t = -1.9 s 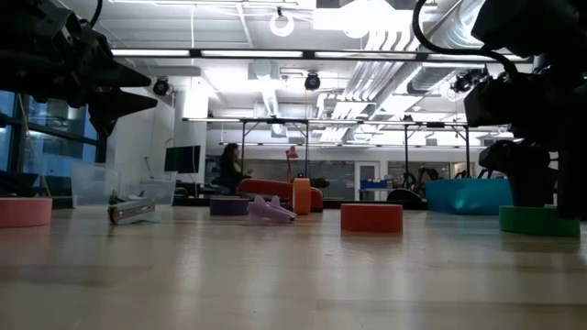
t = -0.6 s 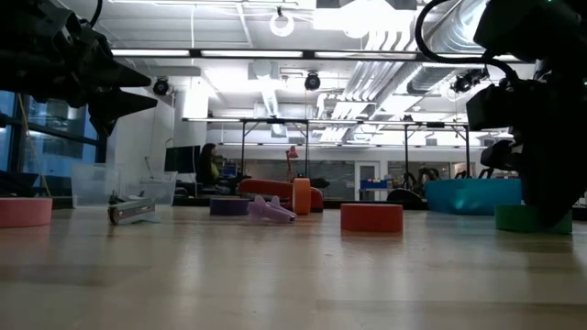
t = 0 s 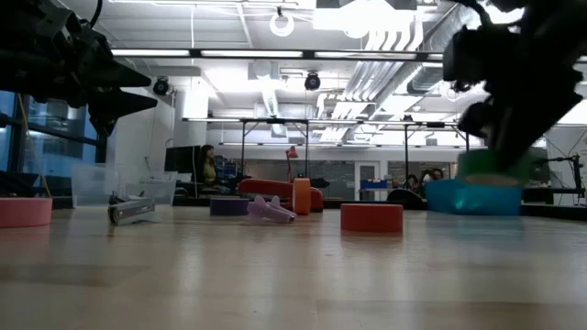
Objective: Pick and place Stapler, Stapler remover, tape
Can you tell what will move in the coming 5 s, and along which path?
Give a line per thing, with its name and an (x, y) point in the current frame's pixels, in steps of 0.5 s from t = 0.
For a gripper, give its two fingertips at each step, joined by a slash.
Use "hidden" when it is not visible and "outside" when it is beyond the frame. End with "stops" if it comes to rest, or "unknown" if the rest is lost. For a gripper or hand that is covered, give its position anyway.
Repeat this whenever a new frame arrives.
green tape roll: (494, 168) (437, 125) (390, 90) (360, 68) (328, 50) (305, 39) hidden hidden hidden hidden hidden
robot's left gripper: (156, 104)/(149, 85) (156, 104)/(149, 85) (156, 104)/(149, 85) (156, 104)/(150, 85) (158, 100)/(152, 80) (167, 58)/(161, 36) (204, 31)/(202, 12) (238, 2)/outside outside outside outside
robot's right gripper: (496, 165)/(493, 167) (432, 120)/(430, 122) (379, 77)/(379, 79) (347, 58)/(348, 60) (325, 33)/(326, 37) (279, 12)/(279, 16) outside outside outside outside outside

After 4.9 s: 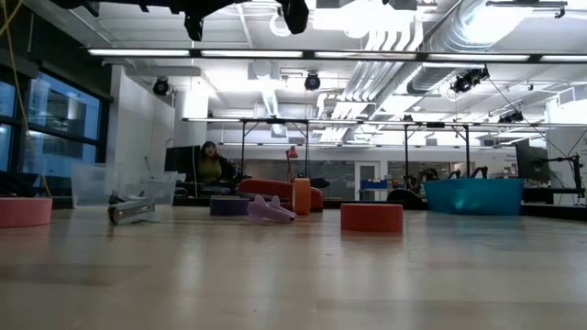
green tape roll: hidden (212, 6) (133, 44) (35, 50) hidden hidden hidden hidden hidden hidden hidden
robot's left gripper: outside (219, 19)/(218, 16) (141, 66)/(141, 62) (21, 78)/(18, 72) outside outside outside outside outside outside outside
robot's right gripper: outside outside outside/(316, 2) outside/(317, 5) outside/(318, 5) outside/(324, 15) outside/(325, 16) (328, 3)/(327, 20) (331, 7)/(330, 23) stops

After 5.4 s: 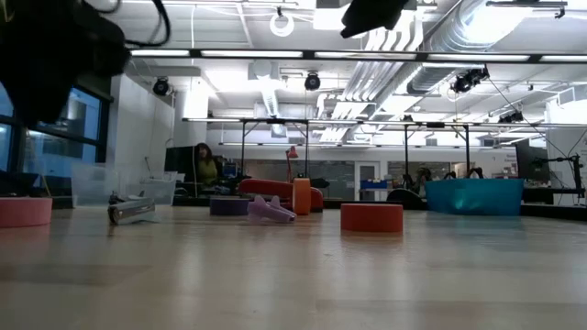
pink tape roll: (16, 212) (16, 212) (16, 212) (15, 212) (19, 209) (39, 198) (151, 108) (228, 41) (274, 0) hidden hidden
robot's left gripper: (32, 128)/(48, 124) (32, 166)/(48, 172) outside outside outside (26, 200)/(28, 201) (151, 115)/(153, 115) (241, 23)/(243, 22) outside outside outside
robot's right gripper: (345, 21)/(344, 33) (368, 7)/(367, 19) (371, 9)/(370, 21) (371, 9)/(371, 21) (371, 10)/(371, 22) (371, 10)/(370, 21) (372, 5)/(370, 19) outside outside outside outside

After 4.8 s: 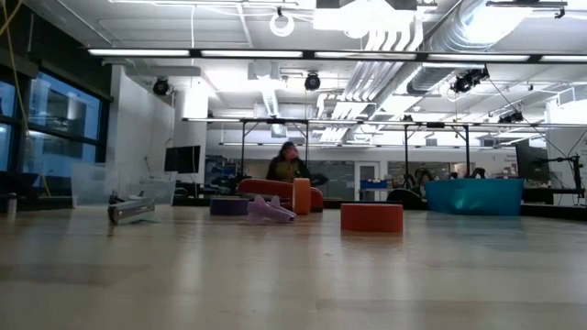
robot's left gripper: outside outside outside outside outside (187, 17)/(189, 16) (85, 13)/(85, 9) outside outside outside outside

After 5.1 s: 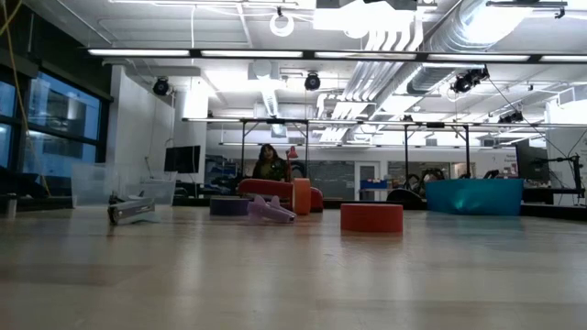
orange tape roll: (302, 196) (302, 196) (302, 196) (302, 196) (302, 196) (302, 196) (302, 196) (302, 196) (301, 196) (292, 201) (282, 207)
robot's left gripper: outside outside outside outside (117, 98)/(117, 98) (190, 114)/(196, 111) (170, 83)/(173, 81) (151, 62)/(153, 60) (136, 63)/(138, 61) stops
robot's right gripper: outside outside outside/(366, 1) outside/(367, 2) outside/(368, 3) (362, 2)/(365, 18) (337, 62)/(344, 84) (323, 143)/(330, 156) (303, 177)/(311, 187) (280, 181)/(290, 189) (286, 195)/(288, 198)

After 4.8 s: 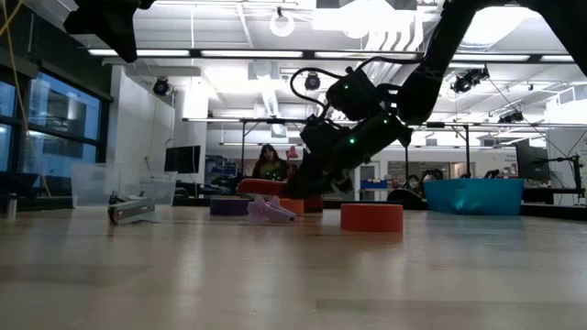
orange tape roll: (285, 207) (278, 206) (286, 205) (294, 204) (301, 183) (304, 83) (305, 4) hidden hidden hidden hidden
robot's left gripper: (134, 63)/(135, 61) (134, 63)/(135, 61) (134, 63)/(135, 61) (134, 63)/(136, 61) (135, 62)/(137, 61) (179, 45)/(181, 42) (253, 13)/(257, 6) outside outside outside outside
robot's right gripper: (283, 190)/(289, 195) (290, 202)/(288, 200) (309, 203)/(294, 195) (307, 216)/(294, 208) (304, 212)/(303, 211) (289, 108)/(288, 109) outside outside outside outside outside

